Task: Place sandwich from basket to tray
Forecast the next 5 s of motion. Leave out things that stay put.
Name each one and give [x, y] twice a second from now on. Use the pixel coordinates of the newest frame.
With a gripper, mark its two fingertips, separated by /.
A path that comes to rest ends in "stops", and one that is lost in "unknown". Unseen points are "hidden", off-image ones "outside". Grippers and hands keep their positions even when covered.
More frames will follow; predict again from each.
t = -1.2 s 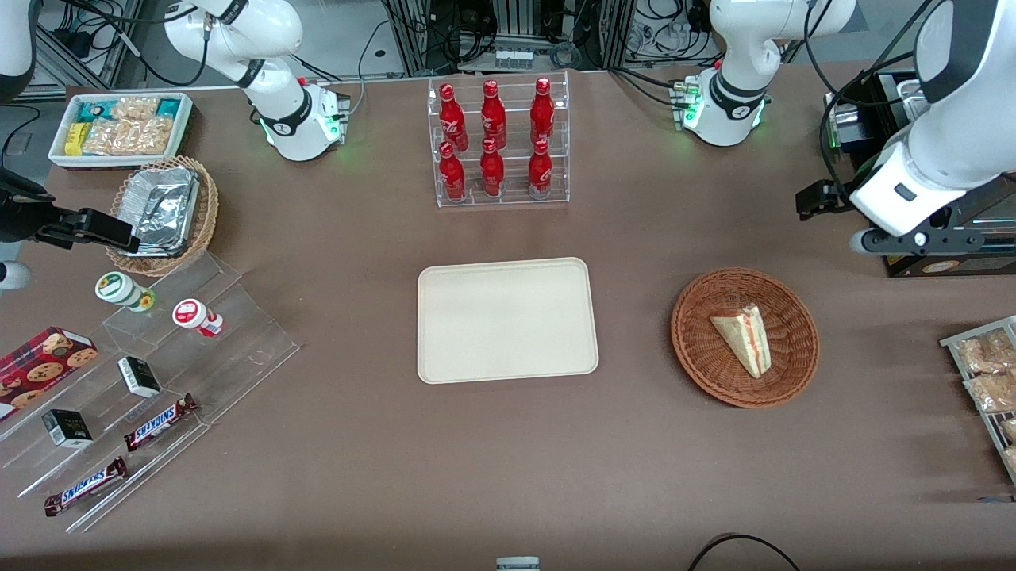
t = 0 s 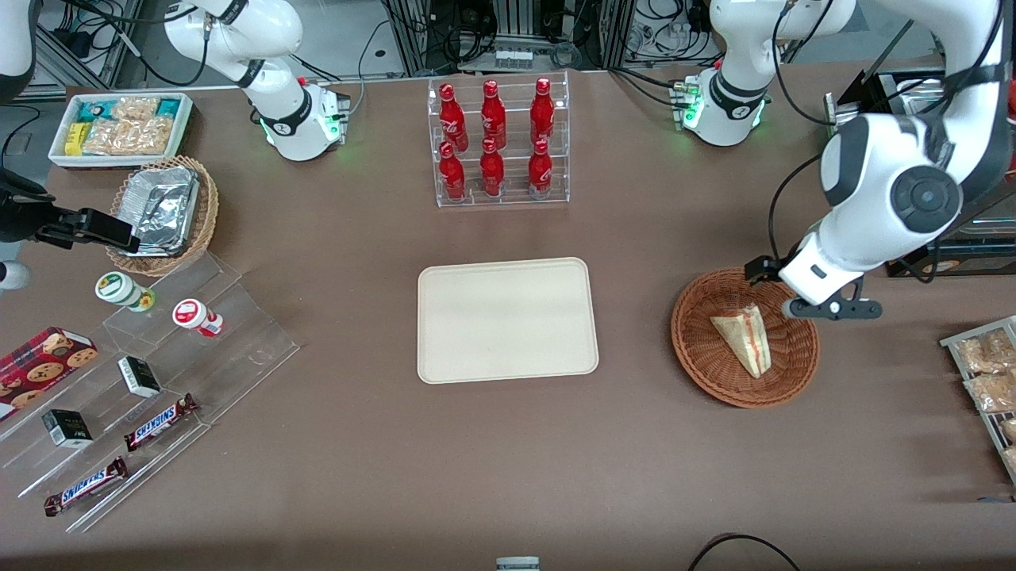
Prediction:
triangular sandwich: [745, 338] [745, 338] [745, 338] [745, 338] [745, 338] [745, 337] [741, 336] [701, 334] [610, 331] [534, 324] [508, 320]
gripper: [754, 281]/[806, 282] [740, 305]/[788, 304] [737, 321]/[776, 302] [733, 328]/[770, 307] [727, 333]/[763, 313] [731, 326]/[753, 314] [747, 319]/[756, 314] [698, 309]/[706, 307] [602, 307]/[610, 307] [531, 301]/[538, 301] [504, 293]/[511, 293]

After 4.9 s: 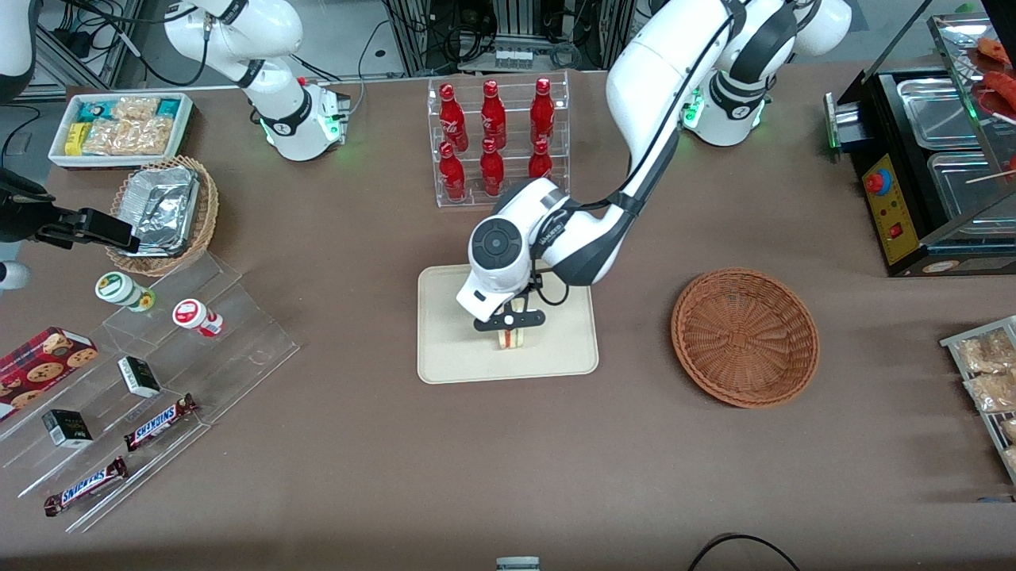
gripper: [507, 294]/[514, 293] [504, 296]/[511, 295] [499, 301]/[513, 298] [478, 305]/[520, 297] [483, 301]/[528, 293] [533, 297]/[581, 290] [622, 285]/[675, 286] [702, 250]/[760, 264] [737, 227]/[798, 241] [756, 225]/[818, 240] [803, 216]/[866, 230]

